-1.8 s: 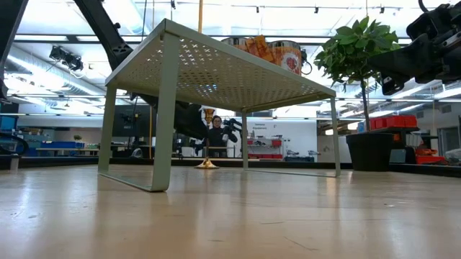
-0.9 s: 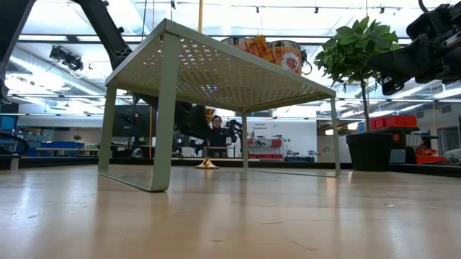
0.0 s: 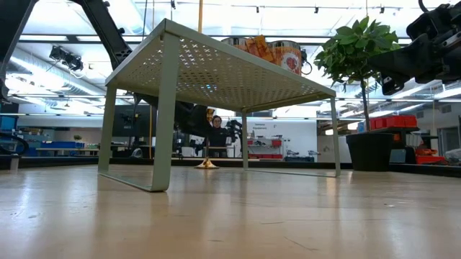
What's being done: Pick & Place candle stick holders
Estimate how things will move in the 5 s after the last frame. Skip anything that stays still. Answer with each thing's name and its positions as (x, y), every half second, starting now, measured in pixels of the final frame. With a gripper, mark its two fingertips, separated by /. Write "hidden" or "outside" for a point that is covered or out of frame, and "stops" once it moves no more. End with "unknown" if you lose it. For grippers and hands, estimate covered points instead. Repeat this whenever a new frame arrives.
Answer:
brass candlestick holder: (207, 139) (207, 139) (207, 139) (207, 139) (207, 139) (207, 139) (207, 139) (207, 139) (207, 137) (206, 127) (200, 107)
robot's left gripper: (210, 134)/(217, 133) (211, 134)/(216, 133) (212, 133)/(215, 133) (212, 133)/(215, 133) (213, 133)/(214, 133) (213, 133)/(214, 133) (213, 133)/(214, 133) (213, 133)/(214, 133) (213, 133)/(214, 133) (213, 126)/(214, 126) (207, 103)/(207, 103)

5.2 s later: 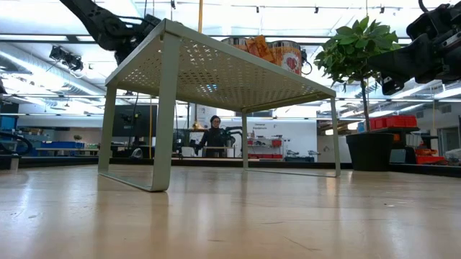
brass candlestick holder: (197, 97) (188, 78) (179, 63) (172, 53) (165, 43) (157, 31) (150, 23) (143, 19) (142, 17) (147, 19) (153, 23)
robot's left gripper: (201, 97)/(202, 97) (194, 79)/(194, 79) (183, 62)/(183, 61) (177, 49)/(177, 48) (173, 34)/(172, 33) (167, 21)/(166, 20) (156, 2)/(154, 0) (151, 0)/outside (150, 4)/(148, 3) (156, 6)/(155, 4) (163, 12)/(161, 10)

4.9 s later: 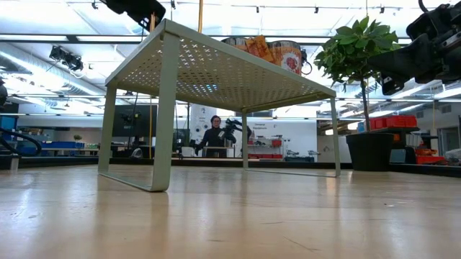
brass candlestick holder: (152, 22) (156, 27) (157, 28) stops
robot's left gripper: (161, 8)/(159, 7) (165, 17)/(164, 16) (166, 17)/(164, 15) (168, 20)/(164, 17) (168, 21)/(165, 18) (170, 24)/(165, 19) (172, 26)/(163, 18) (174, 29)/(161, 17) (173, 33)/(157, 17) (164, 39)/(147, 21) (152, 34)/(133, 15)

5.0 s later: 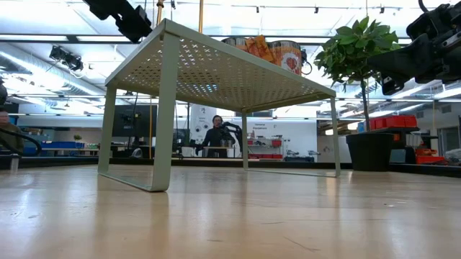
robot's left gripper: (152, 34)/(133, 15) (136, 28)/(111, 5) (122, 8)/outside (118, 9)/outside outside outside outside outside outside outside outside

